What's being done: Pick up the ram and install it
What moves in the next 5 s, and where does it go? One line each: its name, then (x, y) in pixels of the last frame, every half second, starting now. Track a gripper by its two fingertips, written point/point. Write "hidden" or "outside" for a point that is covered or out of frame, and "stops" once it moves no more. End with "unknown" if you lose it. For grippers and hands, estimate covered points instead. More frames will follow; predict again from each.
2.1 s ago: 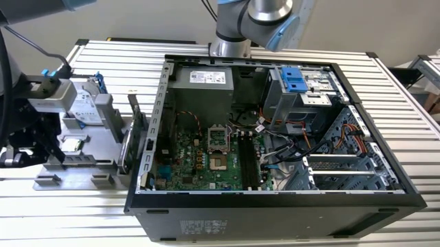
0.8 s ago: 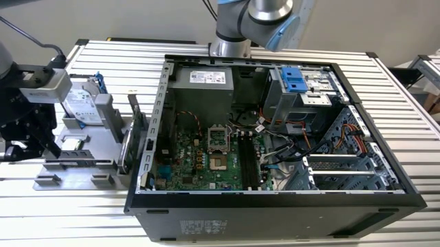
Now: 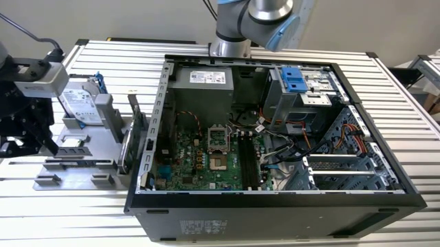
RAM stick: (56, 152) (54, 150) (52, 148) (50, 146) (48, 144) (46, 142) (44, 139) (42, 137) (40, 134) (38, 131) (35, 129)
gripper: (51, 153)/(51, 153) (49, 151)/(49, 151) (48, 148)/(48, 148) (46, 146)/(46, 146) (44, 144)/(44, 144) (42, 142)/(42, 142) (40, 140)/(40, 140) (38, 137)/(38, 137) (36, 135)/(36, 135) (34, 132)/(34, 132) (31, 129)/(31, 129)

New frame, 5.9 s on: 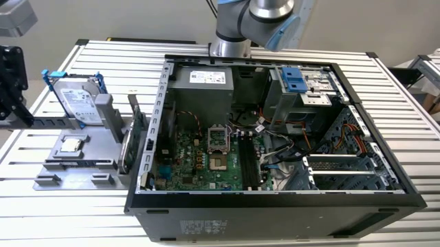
RAM stick: (31, 123) (28, 121) (25, 118) (23, 116) (21, 114) (21, 114) (21, 114) (23, 114) (27, 114) (31, 114) (37, 114)
gripper: (27, 124)/(27, 124) (24, 120)/(24, 120) (22, 118)/(22, 118) (20, 116)/(20, 116) (19, 114)/(19, 114) (18, 114)/(18, 114) (18, 114)/(18, 114) (21, 114)/(21, 114) (25, 114)/(25, 114) (30, 114)/(30, 114) (36, 114)/(36, 114)

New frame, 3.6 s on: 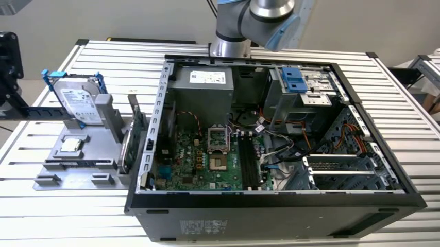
RAM stick: (23, 114) (28, 114) (32, 114) (38, 114) (43, 114) (49, 114) (55, 114) (61, 114) (68, 114) (75, 114) (82, 114)
gripper: (22, 114)/(22, 114) (26, 114)/(26, 114) (32, 114)/(32, 114) (38, 114)/(38, 114) (43, 114)/(43, 114) (50, 114)/(50, 114) (56, 114)/(56, 114) (63, 114)/(63, 114) (70, 114)/(70, 114) (77, 114)/(77, 114) (84, 115)/(84, 115)

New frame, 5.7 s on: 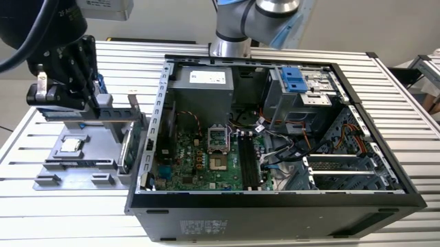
RAM stick: (91, 115) (98, 115) (104, 115) (111, 115) (117, 115) (123, 115) (130, 115) (136, 115) (143, 115) (150, 115) (156, 115)
gripper: (93, 115)/(93, 115) (100, 115)/(100, 115) (107, 115)/(107, 115) (114, 115)/(114, 115) (120, 115)/(120, 115) (127, 115)/(127, 115) (134, 115)/(134, 115) (140, 115)/(140, 115) (147, 115)/(147, 115) (153, 115)/(153, 115) (159, 115)/(159, 115)

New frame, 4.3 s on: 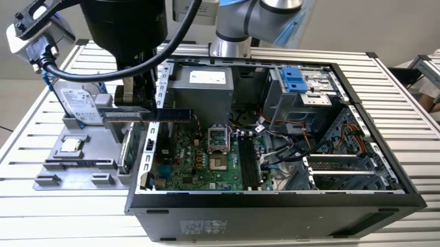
RAM stick: (147, 115) (154, 115) (160, 115) (166, 115) (172, 115) (178, 115) (184, 115) (189, 115) (194, 115) (199, 115) (204, 115)
gripper: (151, 115)/(151, 115) (157, 115)/(157, 115) (163, 116)/(163, 116) (169, 116)/(169, 116) (174, 116)/(174, 116) (180, 116)/(180, 116) (186, 116)/(186, 116) (191, 116)/(191, 116) (196, 116)/(196, 116) (202, 116)/(202, 116) (208, 116)/(208, 116)

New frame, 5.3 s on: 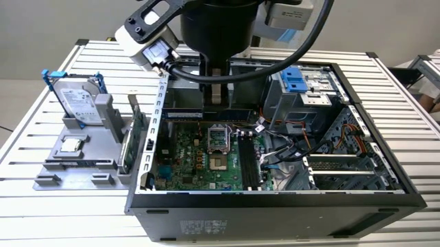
RAM stick: (208, 115) (213, 115) (218, 115) (221, 115) (226, 115) (232, 115) (237, 115) (243, 115) (248, 115) (253, 115) (256, 115)
gripper: (211, 116)/(211, 116) (216, 116)/(216, 116) (221, 116)/(221, 116) (226, 116)/(226, 116) (230, 116)/(230, 116) (235, 116)/(235, 116) (240, 116)/(240, 116) (245, 117)/(245, 117) (250, 117)/(250, 117) (254, 117)/(254, 117) (259, 117)/(259, 117)

